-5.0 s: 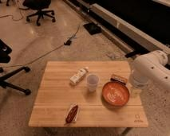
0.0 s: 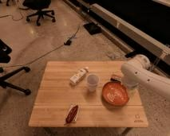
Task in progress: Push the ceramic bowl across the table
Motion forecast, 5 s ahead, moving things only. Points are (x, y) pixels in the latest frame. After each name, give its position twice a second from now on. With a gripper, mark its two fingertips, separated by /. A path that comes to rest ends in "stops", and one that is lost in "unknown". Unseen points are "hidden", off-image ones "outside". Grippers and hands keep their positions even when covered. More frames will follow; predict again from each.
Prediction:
robot's right gripper: (128, 96)/(120, 82) (127, 95)/(118, 82) (127, 94)/(118, 82) (127, 94)/(117, 81) (127, 94)/(117, 81) (127, 93)/(117, 81) (127, 93)/(117, 81) (127, 93)/(117, 81) stops

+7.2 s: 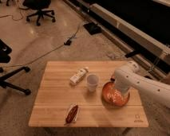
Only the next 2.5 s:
orange ceramic bowl: (116, 94) (117, 95) (118, 99) (119, 102) (118, 104) (117, 106)
robot's right gripper: (122, 99)/(110, 89) (119, 104)/(106, 95) (117, 109)/(105, 100) (117, 112)/(104, 102) (117, 115)/(103, 105) (118, 118)/(103, 109)

